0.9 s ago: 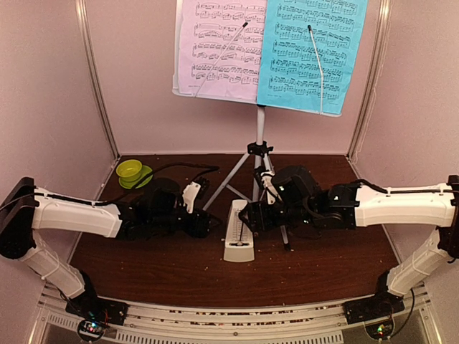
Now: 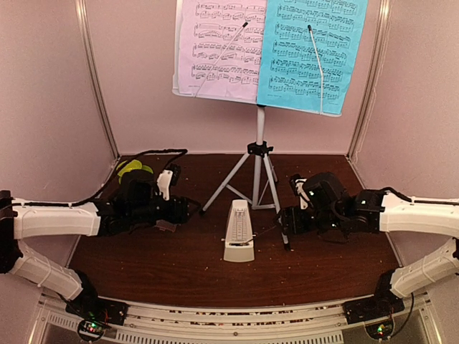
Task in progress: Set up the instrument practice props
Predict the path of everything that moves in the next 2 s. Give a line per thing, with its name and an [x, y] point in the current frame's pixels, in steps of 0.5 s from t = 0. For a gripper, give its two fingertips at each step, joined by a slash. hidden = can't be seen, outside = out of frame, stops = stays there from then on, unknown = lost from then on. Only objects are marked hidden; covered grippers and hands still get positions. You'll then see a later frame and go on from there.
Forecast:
metronome pendulum rod: [257, 235] [232, 237] [237, 232] [238, 233] [232, 239]
robot's left gripper: [185, 201]/[199, 205] [154, 164]/[170, 167] [145, 152]/[169, 159] [131, 190]/[155, 191] [130, 227]/[155, 225]
robot's right gripper: [275, 220]/[297, 216] [300, 182]/[324, 183] [302, 162]/[324, 164] [309, 194]/[329, 195] [311, 223]/[331, 225]

